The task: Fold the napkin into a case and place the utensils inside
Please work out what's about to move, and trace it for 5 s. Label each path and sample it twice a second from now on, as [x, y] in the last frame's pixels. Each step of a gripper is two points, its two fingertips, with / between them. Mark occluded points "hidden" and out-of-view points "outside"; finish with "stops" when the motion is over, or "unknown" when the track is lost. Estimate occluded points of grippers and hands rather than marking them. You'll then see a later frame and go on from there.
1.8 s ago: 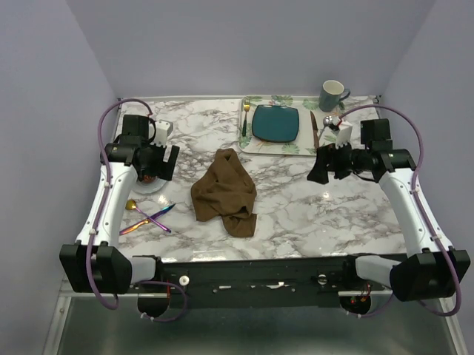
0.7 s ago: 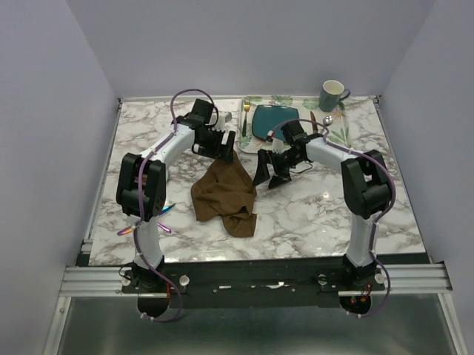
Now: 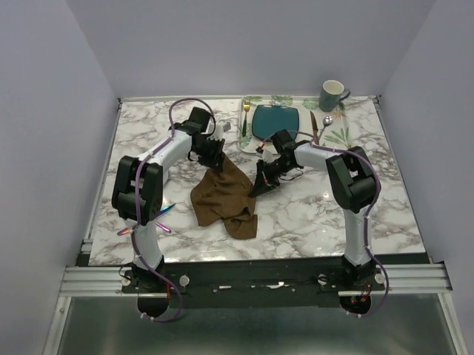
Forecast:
brown cloth napkin: [225, 196] [243, 192] [266, 207] [276, 212] [280, 206] [281, 197] [277, 188] [270, 187] stops
robot's left gripper: [223, 170]/[223, 170] [214, 162]/[214, 162] [203, 198]/[208, 202] [208, 193]/[216, 202] [226, 188]/[226, 201] [236, 201]/[231, 213] [231, 210]/[231, 210] [241, 206]/[241, 206] [244, 192]/[244, 192] [242, 194]/[242, 194] [239, 192]/[239, 192]
robot's right gripper: [252, 196]/[252, 196] [272, 180]/[272, 180] [286, 197]/[286, 197] [296, 198]/[296, 198] [289, 176]/[289, 176] [287, 172]/[287, 172] [265, 150]/[266, 150] [301, 176]/[312, 176] [291, 213]/[299, 216] [282, 222]/[287, 226] [275, 219]/[277, 221]

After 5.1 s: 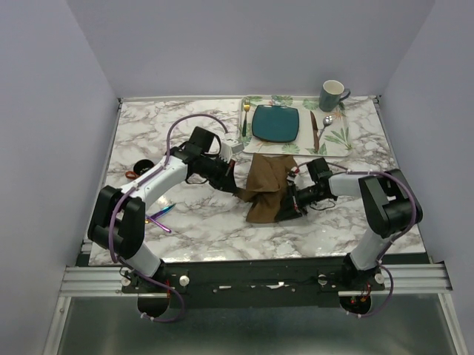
brown cloth napkin: [268, 188] [260, 175] [258, 179] [256, 183] [264, 211] [262, 213] [263, 203] [265, 217] [262, 206] [258, 200] [257, 200]
robot's left gripper: [238, 191]/[238, 191] [208, 158]/[208, 158] [179, 115]/[179, 115] [151, 165]/[151, 165] [172, 146]/[172, 146] [194, 150]/[194, 150] [197, 147]/[197, 147] [202, 221]/[202, 221] [198, 196]/[198, 196] [193, 190]/[193, 190] [195, 222]/[195, 222]
robot's right gripper: [275, 219]/[276, 219] [298, 188]/[298, 188] [350, 127]/[350, 127] [393, 160]/[393, 160] [362, 141]/[362, 141] [325, 144]/[325, 144] [325, 140]/[325, 140] [327, 205]/[327, 205] [320, 192]/[320, 192] [326, 190]/[326, 190] [324, 222]/[324, 222]

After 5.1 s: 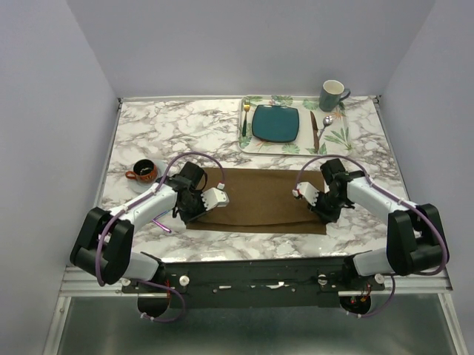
robot's left gripper: [195, 221]/[195, 221] [194, 215]/[194, 215] [192, 224]/[192, 224] [192, 218]/[192, 218] [189, 226]/[190, 230] [198, 198]/[205, 211] [220, 136]/[238, 150] [246, 178]/[257, 174] [246, 180]/[255, 172] [227, 176]/[233, 167] [217, 177]/[223, 168]
robot's right gripper: [324, 222]/[324, 222] [325, 217]/[325, 217] [324, 229]/[324, 229] [325, 226]/[325, 226] [323, 240]/[325, 228] [306, 211]/[313, 199] [283, 135]/[294, 123] [261, 171]/[268, 178] [261, 178]/[268, 190] [271, 176]/[277, 188] [291, 172]/[295, 185]

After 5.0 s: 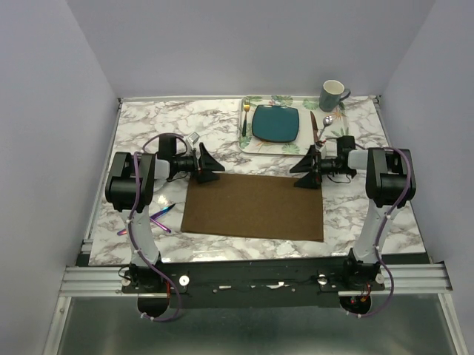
robot's left gripper: [217, 177]/[223, 168] [220, 177]/[227, 170] [275, 174]/[283, 169] [270, 178]/[279, 170] [235, 170]/[242, 161] [214, 169]/[221, 162] [204, 149]/[219, 147] [202, 195]/[212, 196] [204, 184]/[213, 185] [187, 176]/[201, 178] [185, 186]/[196, 188]
robot's right gripper: [291, 172]/[295, 185] [302, 171]/[306, 185] [302, 173]/[307, 187] [302, 173]/[308, 188] [303, 174]/[309, 189] [303, 174]/[311, 189] [308, 163]/[317, 176] [306, 189]/[316, 195] [305, 186]/[313, 192] [308, 190]/[317, 195] [315, 199]/[327, 204]

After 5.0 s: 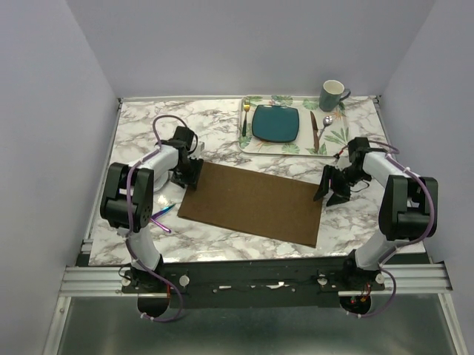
brown cloth napkin: [253, 204] [247, 202] [247, 199] [267, 206] [273, 209] [273, 209] [269, 208] [252, 203] stops
robot's left gripper: [186, 186]/[196, 188] [189, 183]/[189, 183] [204, 171]/[204, 171] [267, 199]/[267, 199] [285, 202]/[297, 206] [247, 190]/[255, 194] [242, 207]/[245, 209] [217, 184]/[221, 188] [253, 195]/[259, 206] [258, 211]/[264, 223] [261, 214]/[265, 221]
robot's right gripper: [315, 199]/[327, 205] [315, 199]/[326, 204] [314, 202]/[322, 206] [314, 207]/[319, 210] [314, 206]/[319, 209] [313, 175]/[322, 178] [302, 188]/[309, 188] [285, 206]/[291, 207] [292, 198]/[298, 200] [296, 207]/[300, 208] [296, 208]/[299, 209]

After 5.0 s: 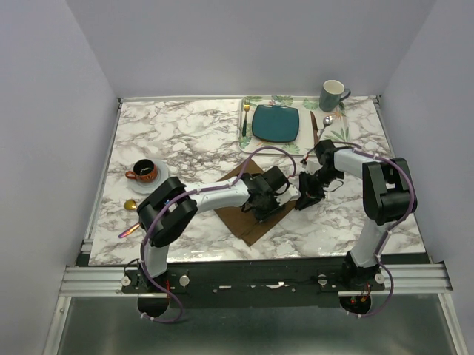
robot's left gripper: [261, 214]/[265, 221] [263, 215]/[264, 217] [264, 216]/[264, 216] [266, 214]/[266, 214] [271, 215]/[271, 215] [274, 219]/[274, 219] [271, 216]/[275, 224] [240, 154]/[255, 173] [221, 147]/[238, 159] [234, 176]/[246, 176] [234, 196]/[243, 195]
robot's right gripper: [296, 208]/[299, 209] [296, 208]/[299, 209] [298, 201]/[303, 203] [297, 203]/[299, 204] [298, 203]/[298, 203] [298, 204]/[298, 204] [299, 204]/[301, 205] [304, 177]/[320, 172] [288, 144]/[293, 134] [270, 190]/[273, 192] [275, 195]/[281, 200]

